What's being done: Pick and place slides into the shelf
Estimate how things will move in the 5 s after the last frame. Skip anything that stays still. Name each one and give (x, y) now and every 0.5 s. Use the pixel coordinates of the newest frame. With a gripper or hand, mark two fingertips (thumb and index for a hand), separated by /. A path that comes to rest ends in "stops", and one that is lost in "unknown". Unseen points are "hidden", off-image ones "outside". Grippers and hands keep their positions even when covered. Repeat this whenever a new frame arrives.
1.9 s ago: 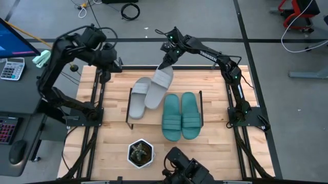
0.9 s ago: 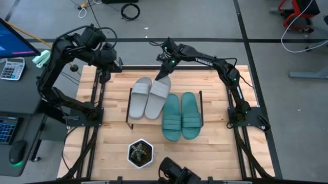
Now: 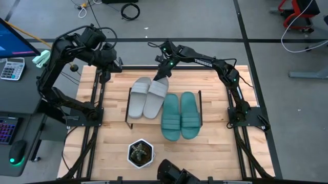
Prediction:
robot's right gripper: (154, 80)/(153, 79) (153, 82)/(153, 81) (153, 84)/(152, 83) (153, 84)/(153, 82) (153, 84)/(152, 81) (152, 84)/(151, 80) (151, 83)/(150, 78) (149, 79)/(148, 74) (161, 75)/(161, 73) (167, 76)/(167, 76) (165, 78)/(165, 78)

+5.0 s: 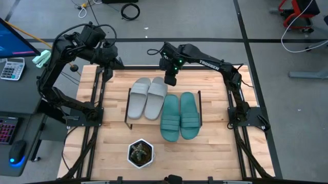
robot's right gripper: (165, 78)/(165, 78) (162, 80)/(162, 80) (162, 76)/(162, 76) (167, 80)/(167, 80) (163, 80)/(163, 80) (166, 82)/(166, 82) (167, 84)/(167, 84) (163, 83)/(163, 83) (163, 83)/(163, 83) (166, 83)/(166, 81) (173, 78)/(173, 76)

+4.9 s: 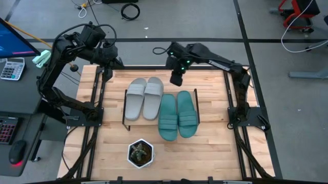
robot's left gripper: (124, 68)/(124, 68) (131, 73)/(131, 73) (147, 76)/(147, 76) (147, 84)/(147, 84) (139, 90)/(139, 90) (130, 92)/(130, 92) (126, 96)/(126, 96) (124, 98)/(124, 98) (121, 98)/(121, 98) (123, 101)/(123, 101) (126, 105)/(126, 105)
robot's right gripper: (171, 79)/(172, 76) (185, 82)/(185, 81) (194, 89)/(194, 89) (204, 98)/(204, 98) (197, 101)/(197, 101) (196, 99)/(196, 99) stops

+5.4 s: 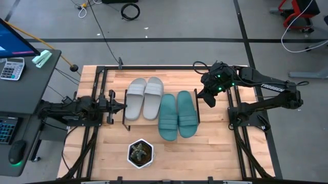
robot's right gripper: (195, 97)/(195, 97) (195, 97)/(195, 97) (200, 97)/(200, 97) (207, 101)/(207, 101) (210, 103)/(210, 103) (212, 104)/(212, 104) (209, 109)/(209, 109) (204, 106)/(204, 106) (203, 108)/(203, 108) stops

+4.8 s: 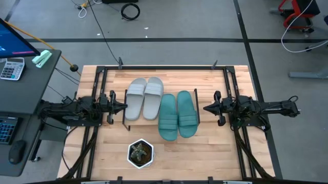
human hand: outside outside outside outside outside outside (1, 155)/(6, 148) (4, 154)/(10, 146) (6, 154)/(13, 145) stops

